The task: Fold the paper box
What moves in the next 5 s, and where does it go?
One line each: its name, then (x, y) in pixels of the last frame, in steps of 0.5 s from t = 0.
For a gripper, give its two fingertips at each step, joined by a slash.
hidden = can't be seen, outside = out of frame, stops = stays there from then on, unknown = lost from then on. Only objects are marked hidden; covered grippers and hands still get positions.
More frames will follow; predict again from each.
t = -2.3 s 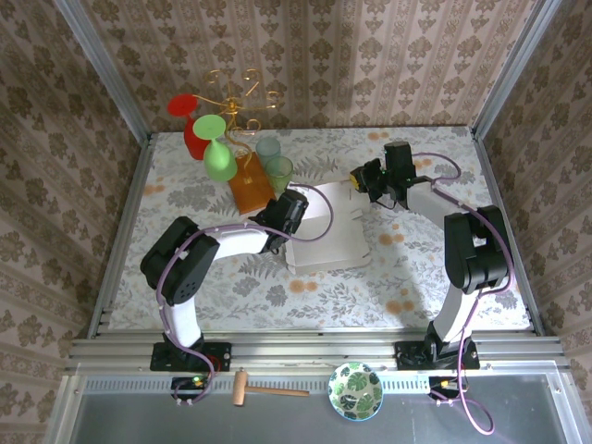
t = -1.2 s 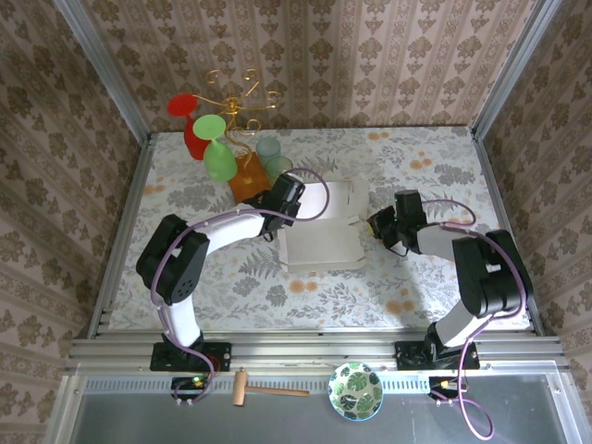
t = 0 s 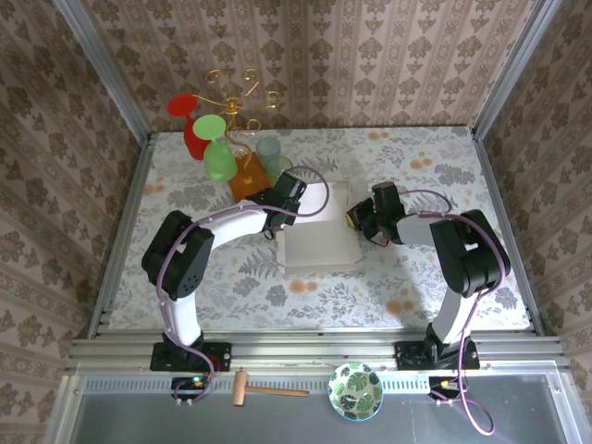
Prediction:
white paper box: (318, 228) (318, 229) (318, 229) (318, 229) (317, 230) (317, 231) (317, 231) (318, 231) (317, 232) (310, 236) (307, 237)
robot's left gripper: (281, 205)/(281, 205) (282, 202)/(283, 203) (283, 203)/(283, 203) (279, 204)/(279, 205) (278, 209)/(279, 210) (279, 209)/(280, 210) (280, 208)/(281, 208) (283, 208)/(283, 208) (283, 208)/(284, 208) (271, 216)/(271, 216) (271, 215)/(272, 215)
robot's right gripper: (349, 216)/(349, 216) (343, 219)/(343, 220) (349, 214)/(350, 215) (383, 194)/(385, 196) (369, 211)/(372, 213) (358, 207)/(366, 209) (359, 207)/(367, 208) (362, 208)/(362, 208) (354, 204)/(365, 204) (382, 205)/(386, 207) (355, 218)/(360, 220)

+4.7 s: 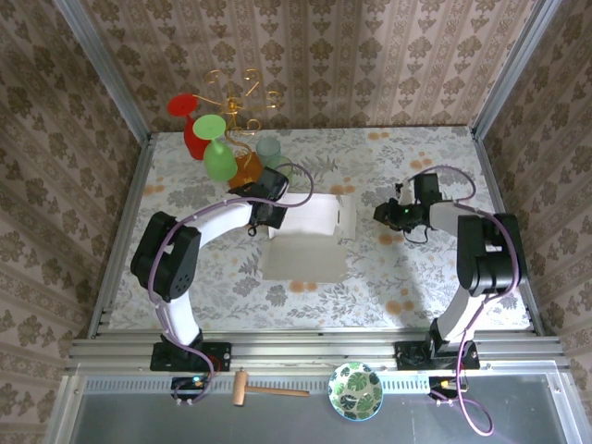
robot's right gripper: (373, 217)/(376, 219) (350, 218)/(355, 220) (346, 218)/(351, 220) (341, 215)/(346, 216) (336, 213)/(343, 214) (334, 212)/(342, 212) (337, 215)/(341, 214) (344, 212)/(345, 212) (347, 213)/(348, 213) (348, 213)/(349, 213) (348, 214)/(353, 214)

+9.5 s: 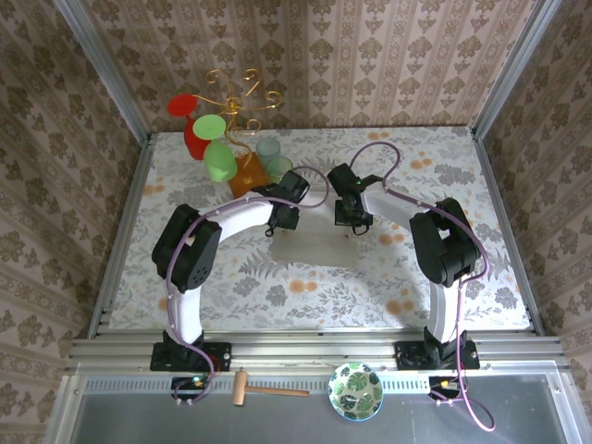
robot's right gripper: (352, 221)/(352, 221) (352, 221)/(352, 221) (351, 221)/(352, 221) (351, 221)/(352, 221) (351, 221)/(351, 221) (352, 222)/(352, 222) (347, 226)/(354, 227) (346, 230)/(355, 231) (347, 232)/(354, 233) (350, 234)/(351, 234) (353, 236)/(354, 236)

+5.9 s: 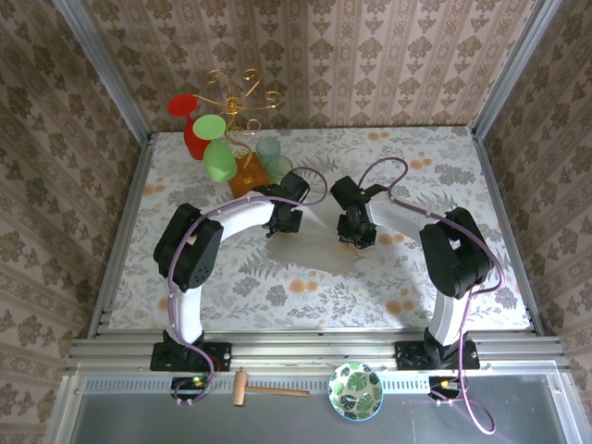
white paper box: (314, 232) (314, 232) (314, 229) (325, 218) (348, 211) (352, 209) (345, 209) (338, 209) (327, 215) (308, 227) (309, 229)
robot's left gripper: (285, 225)/(285, 225) (285, 225)/(285, 225) (283, 220)/(289, 221) (279, 179)/(296, 180) (288, 172)/(306, 175) (305, 178)/(323, 182) (314, 173)/(331, 176) (321, 179)/(321, 179) (308, 186)/(308, 186) (293, 196)/(293, 196) (294, 199)/(295, 199)
robot's right gripper: (348, 241)/(356, 243) (350, 240)/(353, 241) (351, 240)/(351, 240) (352, 244)/(352, 244) (351, 243)/(351, 243) (342, 237)/(342, 237) (341, 238)/(341, 238) (339, 230)/(340, 242) (352, 172)/(359, 191) (350, 195)/(360, 191) (334, 200)/(343, 190)

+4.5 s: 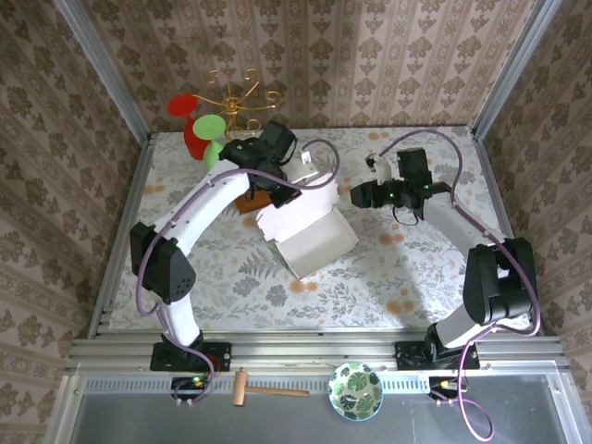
white paper box: (308, 227) (309, 229) (310, 228) (311, 228) (312, 227) (314, 226) (315, 226) (317, 227) stops
robot's left gripper: (293, 196)/(293, 196) (294, 199)/(295, 199) (297, 199)/(297, 199) (282, 177)/(292, 188) (248, 193)/(264, 199) (264, 193)/(277, 200) (276, 194)/(283, 199) (278, 205)/(288, 210) (273, 208)/(281, 212) (276, 210)/(279, 211) (280, 211)/(280, 211)
robot's right gripper: (350, 194)/(360, 191) (335, 200)/(343, 190) (335, 194)/(337, 191) (339, 196)/(339, 196) (345, 202)/(345, 202) (349, 204)/(349, 204) (350, 204)/(350, 204) stops

